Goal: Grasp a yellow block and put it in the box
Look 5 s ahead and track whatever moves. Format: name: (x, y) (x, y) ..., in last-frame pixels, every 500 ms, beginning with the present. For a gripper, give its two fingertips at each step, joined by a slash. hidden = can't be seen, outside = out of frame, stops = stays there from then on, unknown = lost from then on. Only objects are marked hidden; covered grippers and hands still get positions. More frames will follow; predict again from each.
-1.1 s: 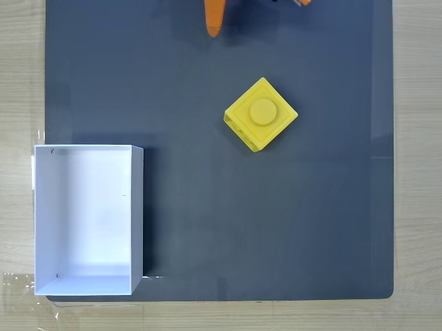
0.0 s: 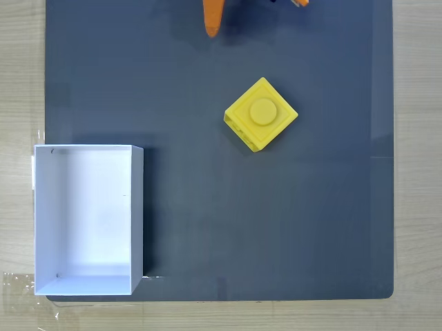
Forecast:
yellow block: (261, 114) (261, 114) (261, 114) (261, 114) (261, 114) (261, 114) (262, 119) (259, 153) (162, 247) (61, 224) (61, 222)
gripper: (219, 40)/(222, 39) (219, 40)/(222, 39) (254, 41)/(257, 40) (271, 41)/(274, 38) (248, 71)/(275, 28) (250, 100)/(281, 49) (257, 115)/(280, 74) (272, 148)/(291, 112) (164, 244)/(220, 228) (79, 216)/(129, 218) (85, 216)/(129, 219)

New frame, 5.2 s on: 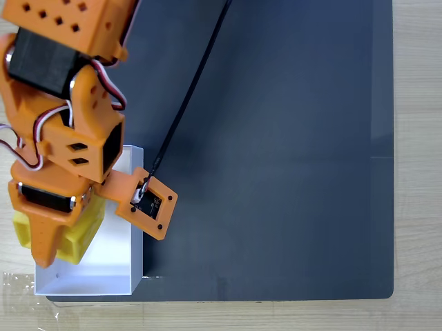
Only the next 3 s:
yellow block: (61, 221) (70, 222) (77, 223) stops
gripper: (82, 213)/(126, 217) (94, 196)/(168, 201) (103, 216)/(153, 216) (186, 112)/(186, 112) (232, 44)/(232, 44) (232, 40)/(232, 40) (232, 40)/(232, 40)

